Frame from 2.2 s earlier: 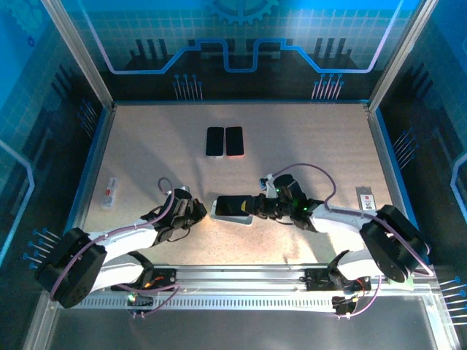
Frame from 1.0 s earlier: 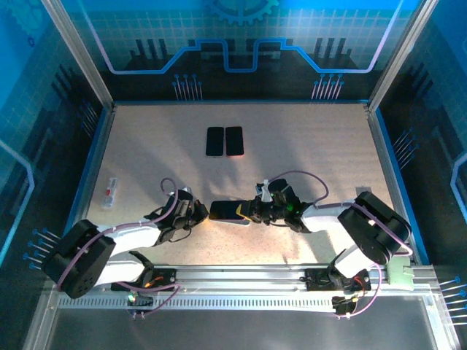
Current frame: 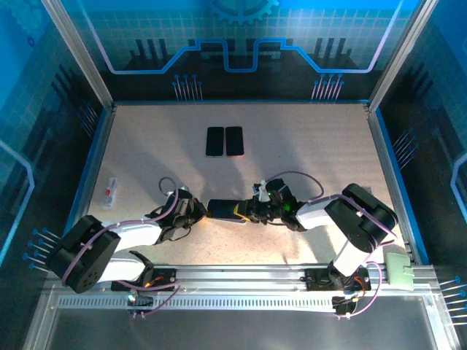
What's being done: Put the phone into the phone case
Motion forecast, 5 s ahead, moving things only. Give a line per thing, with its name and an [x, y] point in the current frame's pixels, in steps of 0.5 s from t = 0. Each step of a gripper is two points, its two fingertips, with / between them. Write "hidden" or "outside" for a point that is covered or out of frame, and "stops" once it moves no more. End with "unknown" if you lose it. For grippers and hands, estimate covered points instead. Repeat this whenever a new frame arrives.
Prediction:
robot's right gripper: [235, 211]/[237, 213] [231, 210]/[241, 216] [233, 210]/[247, 216] [233, 207]/[248, 211] [234, 207]/[249, 211] [250, 211]/[251, 211] [254, 214]/[255, 214] [249, 215]/[249, 215] [248, 218]/[248, 218] stops

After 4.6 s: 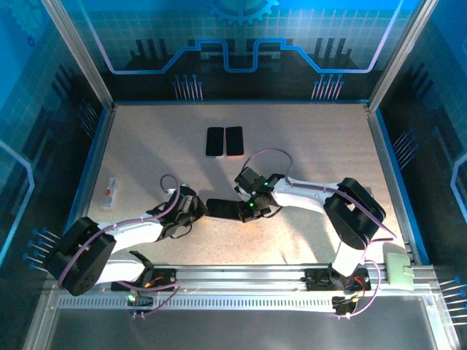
robot's left gripper: [203, 207]/[203, 207] [204, 205]/[204, 205] [205, 203]/[205, 203] [205, 201]/[205, 201] [205, 203]/[205, 203] [196, 197]/[196, 197] [203, 202]/[203, 202] [206, 203]/[206, 203] [209, 203]/[209, 203] stops
robot's right gripper: [245, 219]/[245, 219] [245, 221]/[246, 221] [244, 222]/[245, 222] [244, 222]/[244, 222] [245, 217]/[246, 217] [240, 198]/[240, 197] [243, 215]/[243, 215] [241, 217]/[242, 217] [246, 218]/[246, 218] [246, 219]/[246, 219] [245, 223]/[246, 223]

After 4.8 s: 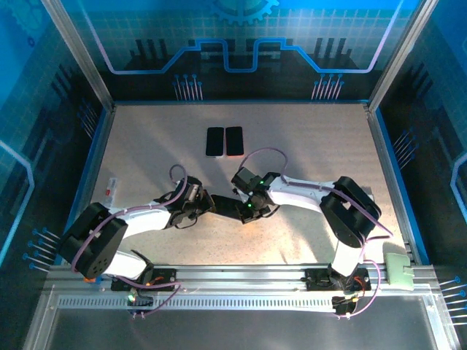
black smartphone: [229, 207] [228, 207] [228, 206] [228, 206] [228, 206] [231, 204] [243, 199] [248, 199] [253, 199] [255, 194] [256, 187]
light-colored phone case: [229, 208] [228, 207] [228, 207] [228, 207] [228, 207] [231, 205] [243, 200] [248, 200] [253, 200] [255, 194] [256, 188]
robot's left gripper: [210, 203]/[210, 203] [212, 200]/[212, 200] [210, 199]/[210, 199] [210, 203]/[210, 203] [211, 202]/[212, 202] [215, 199]/[215, 199] [243, 186]/[243, 186] [253, 183]/[253, 183] [239, 186]/[239, 186] [240, 192]/[240, 192] [245, 186]/[245, 186]
robot's right gripper: [246, 221]/[246, 221] [245, 222]/[245, 222] [245, 205]/[246, 205] [247, 204]/[248, 203] [248, 207]/[248, 206] [249, 208]/[249, 208] [263, 212]/[264, 212] [268, 217]/[269, 217] [258, 224]/[259, 224] [258, 224]/[258, 224] [258, 217]/[259, 217]

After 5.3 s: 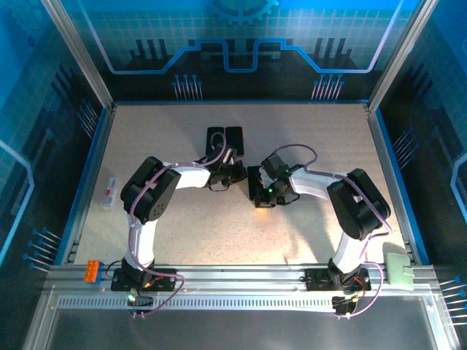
black smartphone: [256, 183] [255, 173] [254, 163] [254, 155] [255, 149] [255, 144] [256, 140] stops
light-colored phone case: [256, 184] [255, 174] [254, 164] [254, 155] [255, 150] [255, 145] [256, 141] stops
robot's left gripper: [245, 176]/[245, 176] [244, 166]/[244, 166] [239, 164]/[239, 164] [231, 163]/[231, 163] [225, 173]/[225, 173] [223, 173]/[223, 173] [216, 174]/[219, 172] [165, 166]/[189, 157] [140, 172]/[166, 164] [139, 170]/[164, 165] [148, 166]/[172, 164]
robot's right gripper: [258, 206]/[258, 206] [256, 190]/[256, 190] [255, 185]/[256, 185] [253, 176]/[253, 176] [251, 169]/[251, 169] [253, 164]/[254, 164] [261, 159]/[262, 159] [280, 158]/[304, 157] [304, 174]/[329, 171] [300, 168]/[325, 164] [300, 164]/[324, 160]

